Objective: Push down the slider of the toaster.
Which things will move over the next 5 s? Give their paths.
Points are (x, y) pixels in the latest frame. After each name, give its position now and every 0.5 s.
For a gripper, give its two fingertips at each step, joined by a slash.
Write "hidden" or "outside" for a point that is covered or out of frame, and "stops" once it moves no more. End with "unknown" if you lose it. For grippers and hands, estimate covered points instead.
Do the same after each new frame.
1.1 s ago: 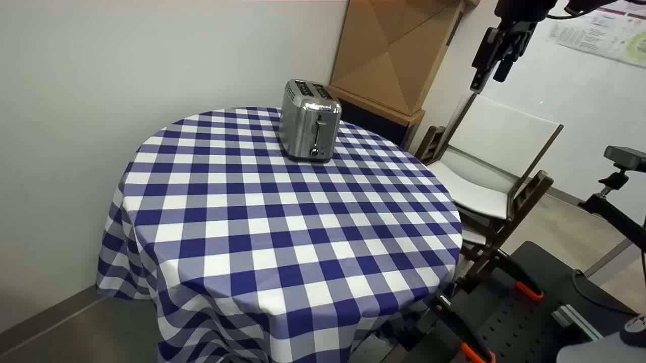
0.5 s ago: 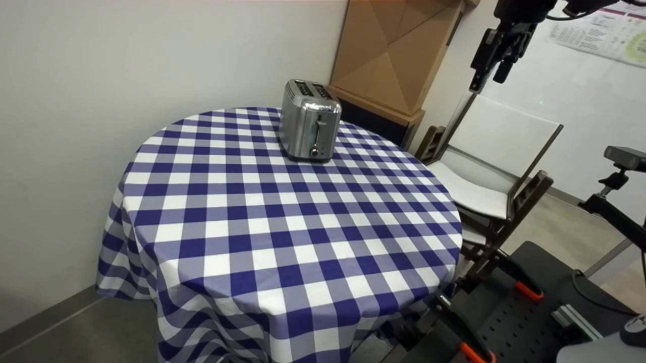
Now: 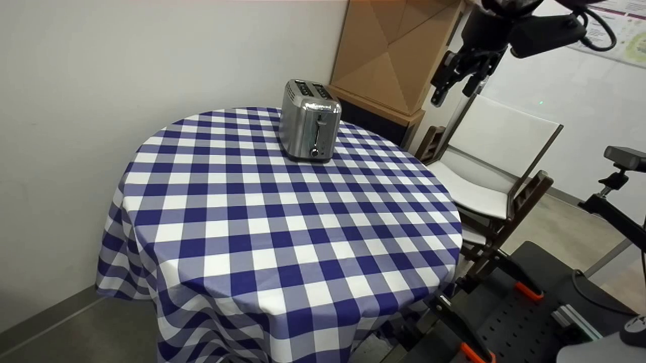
black toaster slider: (321, 123) (321, 123) (321, 123) (321, 123) (321, 123) (321, 123) (321, 123) (320, 131) (318, 141) stops
gripper: (465, 94)/(436, 104) (429, 104)/(398, 111) (397, 92)/(366, 94) (379, 75)/(349, 74) (358, 70)/(340, 69) (335, 87)/(335, 87) (332, 111)/(331, 111) (328, 131)/(328, 131) (325, 143)/(325, 143) (325, 143)/(325, 143) (333, 148)/(332, 148)

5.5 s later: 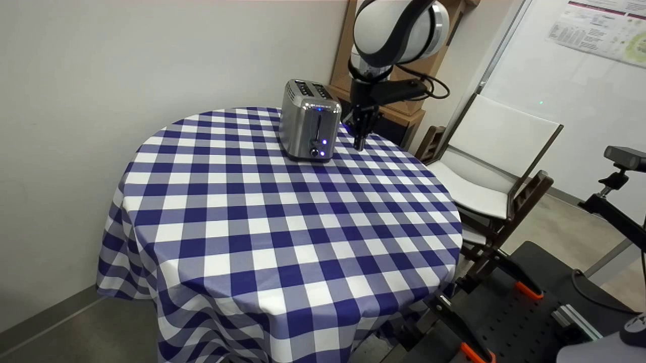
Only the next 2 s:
gripper: (359, 149)/(358, 149) (374, 163)/(373, 164) (383, 156)/(382, 156) (390, 151)/(379, 152) (390, 151)/(379, 152)

